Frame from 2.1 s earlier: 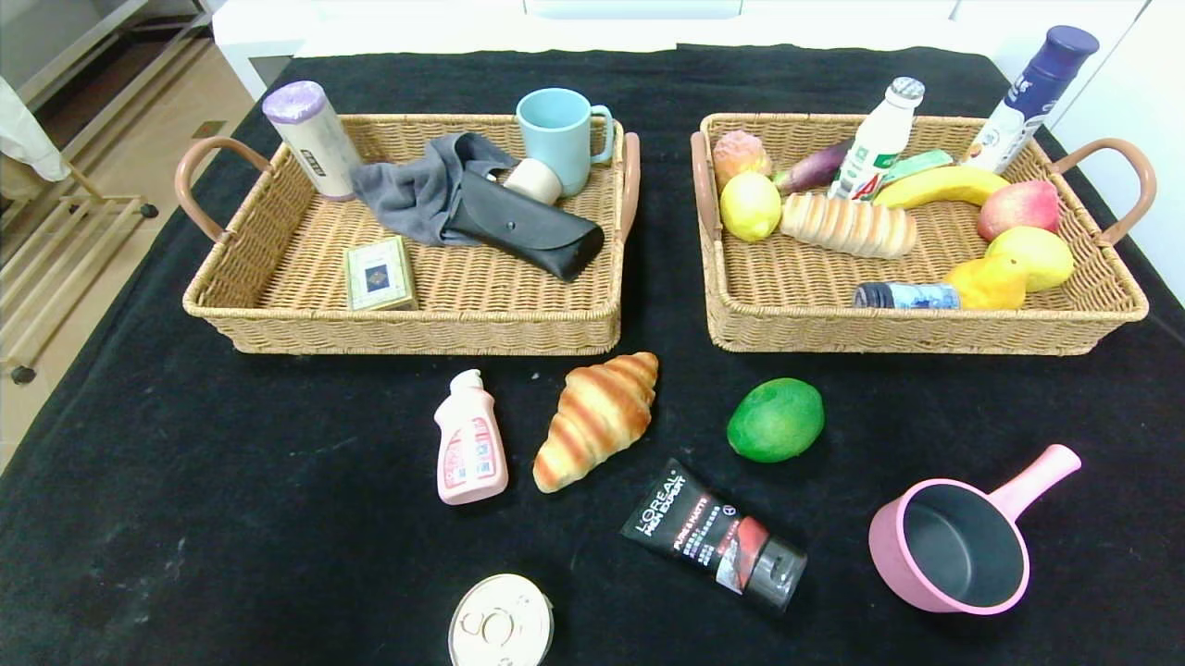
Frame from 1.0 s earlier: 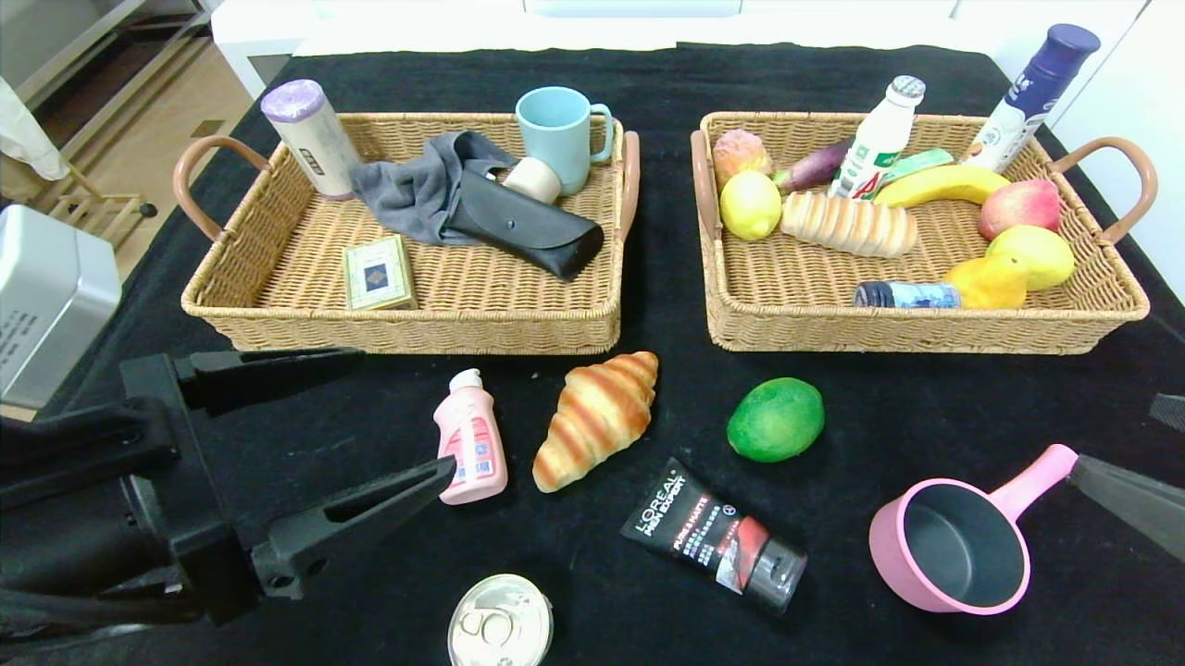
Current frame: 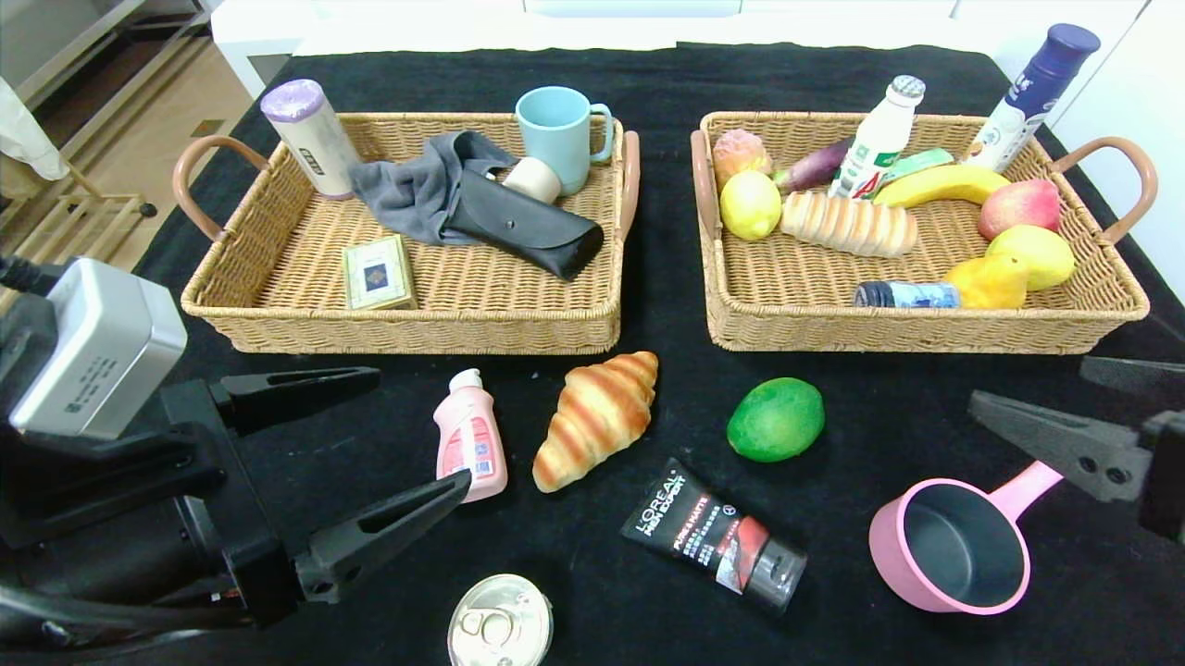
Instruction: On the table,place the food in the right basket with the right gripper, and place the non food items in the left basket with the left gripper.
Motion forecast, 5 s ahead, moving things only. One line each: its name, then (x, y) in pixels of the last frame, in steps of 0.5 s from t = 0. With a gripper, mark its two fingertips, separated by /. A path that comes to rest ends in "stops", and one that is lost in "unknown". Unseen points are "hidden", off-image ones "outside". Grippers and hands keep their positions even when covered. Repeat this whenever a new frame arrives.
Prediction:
green lime: (776, 420) (776, 420) (776, 420) (776, 420) (776, 420) (776, 420) (776, 420) (774, 420) (775, 418) (793, 404) (844, 368)
robot's left gripper: (377, 380)/(458, 481) (374, 373)/(457, 471) (358, 361)/(445, 458) (337, 348)/(427, 443) stops
robot's right gripper: (989, 408)/(1093, 372) (868, 399)/(979, 387) (790, 405)/(909, 418) (744, 407)/(858, 422) (727, 403)/(837, 418) (721, 414)/(829, 426) (716, 417)/(822, 429) (731, 424)/(807, 433) (734, 425)/(809, 434) (744, 408)/(822, 417) (789, 380)/(872, 383)

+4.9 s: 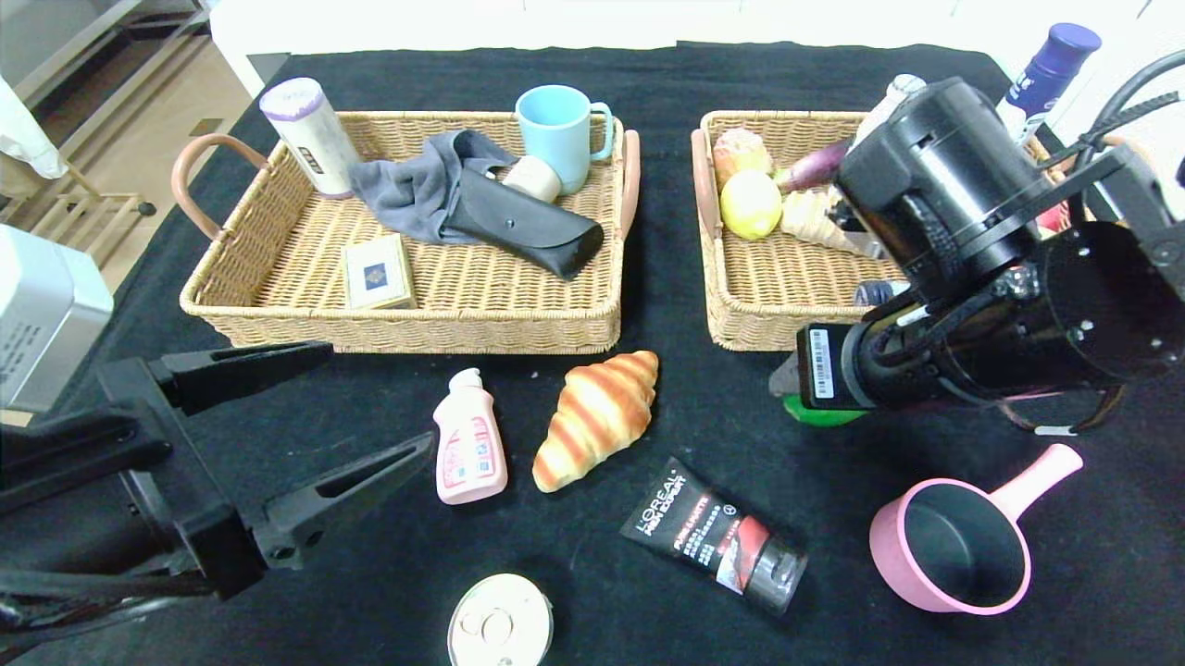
green lime: (833, 381) (912, 287) (934, 241) (913, 237) (885, 239) (875, 244) (814, 247) (813, 249) (815, 250) (815, 250) hidden
robot's left gripper: (330, 353)/(420, 445) (327, 346)/(418, 437) (328, 345)/(419, 436) (338, 353)/(427, 442) (341, 354)/(430, 443) (338, 354)/(427, 444) (337, 355)/(427, 446) (337, 354)/(426, 445) (330, 350)/(421, 442) (318, 339)/(410, 433) (308, 334)/(401, 429)
robot's right gripper: (780, 389)/(863, 391) (871, 277)/(956, 284) (894, 233)/(976, 244) (864, 234)/(939, 243) (847, 235)/(920, 243) (835, 236)/(919, 246) (826, 238)/(921, 247) (820, 260)/(929, 263) (810, 313)/(928, 309) (717, 334)/(834, 336) (635, 328)/(750, 343)

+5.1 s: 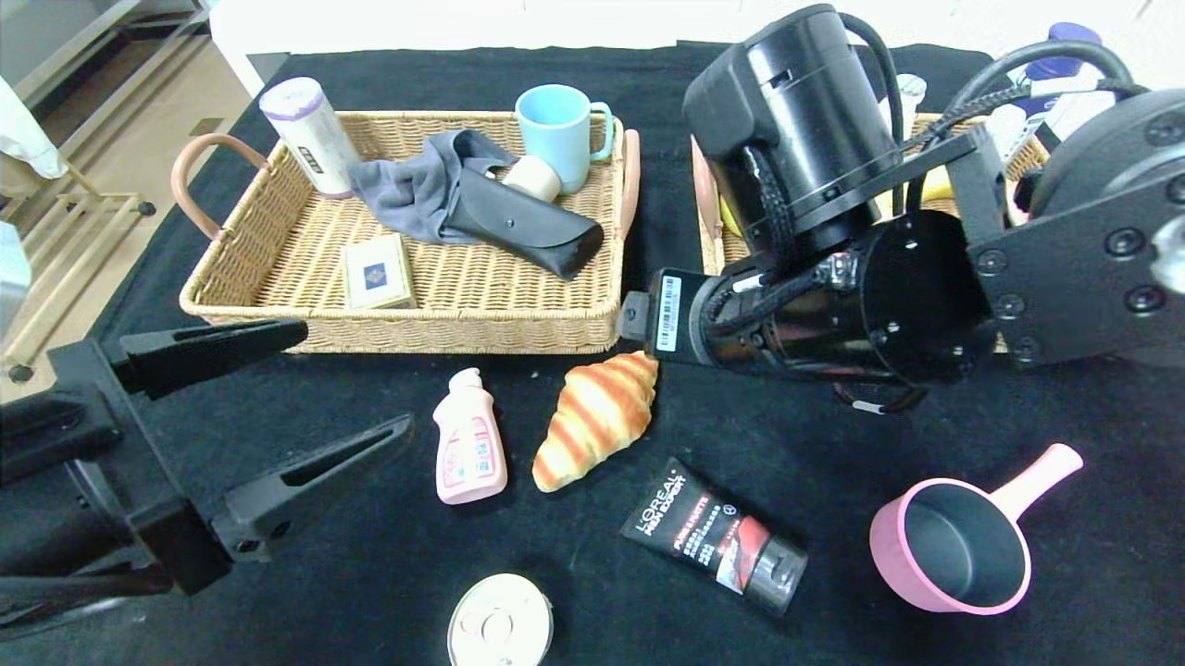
croissant: (596, 420) (596, 420) (596, 420) (596, 420) (596, 420) (595, 420) (593, 420) (592, 420) (633, 431) (712, 373) (796, 303)
robot's left gripper: (304, 331)/(398, 427) (279, 315)/(376, 417) (250, 295)/(350, 398) (227, 283)/(330, 390) (224, 284)/(325, 394) (224, 285)/(325, 396) (229, 290)/(330, 401) (230, 291)/(331, 403) (214, 282)/(316, 397) (207, 280)/(310, 400) (216, 288)/(319, 407)
robot's right gripper: (624, 319)/(738, 337) (576, 350)/(688, 369) (561, 374)/(672, 389) (553, 382)/(661, 398) (550, 394)/(655, 408) (572, 401)/(633, 409) (581, 404)/(629, 410) (581, 406)/(629, 411) (618, 407)/(670, 410) (705, 331)/(761, 335) (792, 272)/(847, 278)

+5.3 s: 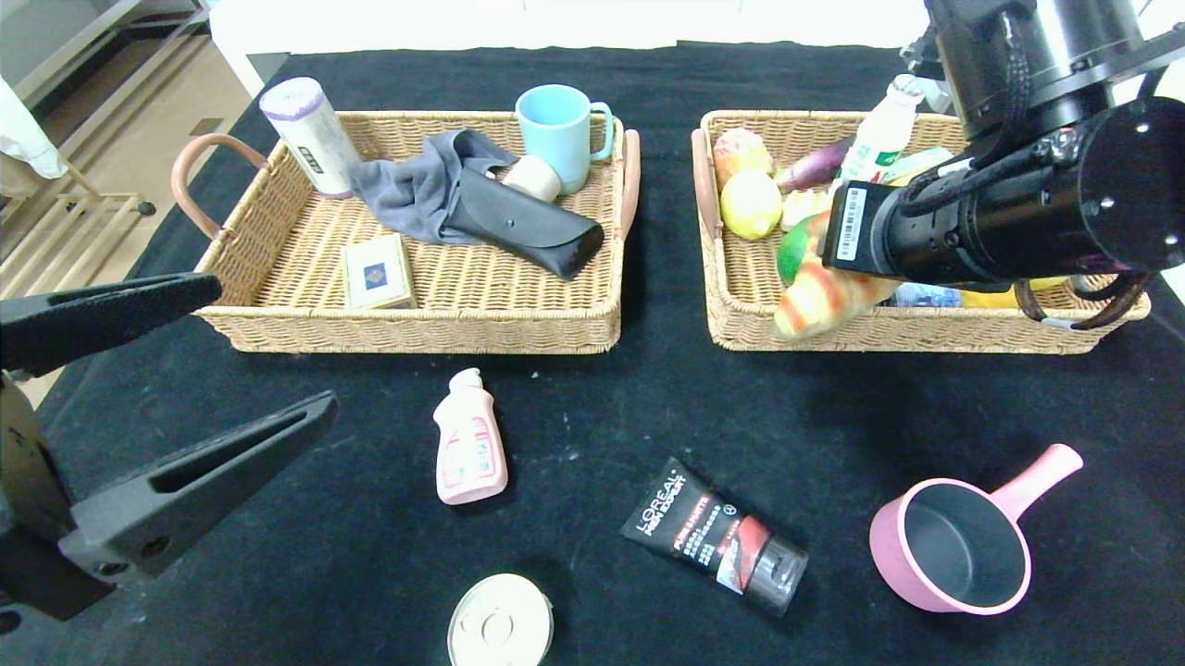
croissant: (841, 266) (868, 200) (874, 191) (874, 197) (873, 208) (877, 228) (883, 242) stops
robot's left gripper: (221, 290)/(323, 409) (225, 293)/(326, 411) (229, 297)/(330, 415) (234, 300)/(335, 416) (234, 300)/(334, 417) (228, 297)/(329, 416) (229, 299)/(330, 418) (230, 300)/(331, 421) (237, 306)/(337, 430) (250, 315)/(348, 440) (253, 318)/(351, 444)
robot's right gripper: (833, 244)/(888, 254) (879, 177)/(932, 191) (878, 166)/(926, 180) (877, 173)/(924, 187) (857, 168)/(939, 192) (848, 166)/(943, 194) (863, 186)/(973, 209) (871, 302)/(1000, 326) (853, 417)/(986, 442) (846, 465)/(979, 506) (835, 485)/(965, 524)

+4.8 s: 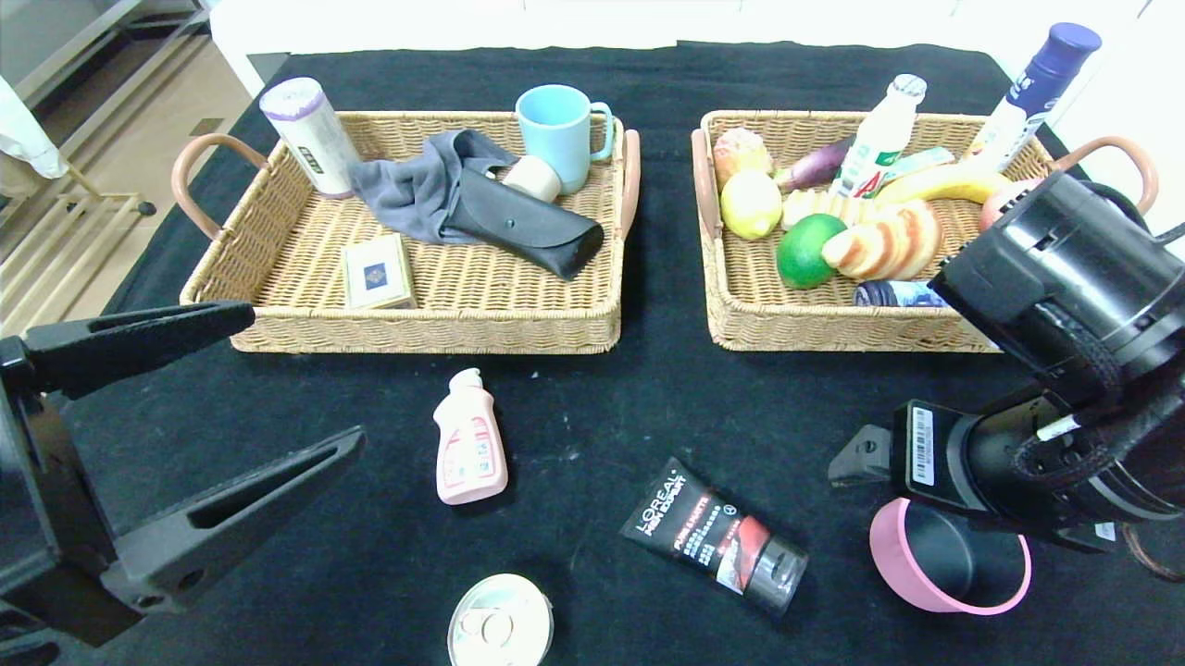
pink saucepan: (963, 537) (963, 537) (959, 528) (954, 519) (950, 511) (951, 511) (954, 500) (959, 483) hidden hidden hidden
robot's left gripper: (253, 317)/(350, 443) (253, 317)/(350, 443) (250, 316)/(348, 443) (249, 317)/(347, 444) (252, 320)/(349, 447) (257, 325)/(354, 452) (258, 325)/(355, 453) (260, 326)/(356, 454) (256, 323)/(353, 450) (199, 287)/(304, 420) (155, 263)/(263, 402)
robot's right gripper: (842, 476)/(974, 517) (819, 478)/(943, 518) (825, 481)/(928, 515) (867, 498)/(877, 501) (866, 500)/(876, 503) (864, 504)/(874, 507) (883, 489)/(893, 492) (872, 453)/(882, 455) (808, 408)/(818, 408) (701, 389)/(712, 389) (640, 404)/(649, 403)

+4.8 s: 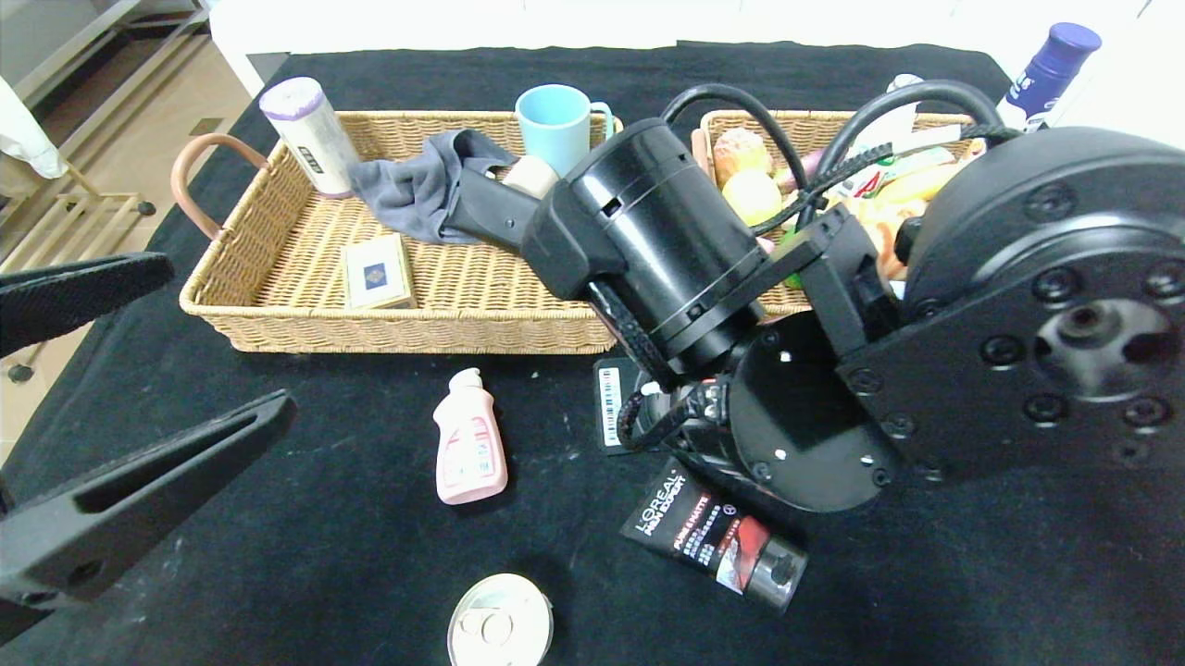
robot's left gripper: (172, 271)/(279, 408) (136, 255)/(244, 398) (127, 253)/(235, 398) (129, 255)/(236, 402) (130, 255)/(238, 401) (170, 276)/(276, 415) (244, 307)/(346, 428) (292, 337)/(388, 447) (289, 352)/(389, 453) (289, 358)/(390, 454) (305, 308)/(421, 364)
robot's right gripper: (652, 397)/(662, 396) (626, 411)/(636, 410) (613, 413)/(622, 412) (584, 419)/(649, 413) (573, 410)/(677, 400) (601, 420)/(726, 399) (646, 432)/(750, 385) (739, 464)/(807, 394) (808, 503)/(858, 408) (850, 522)/(890, 417) (873, 504)/(913, 404)

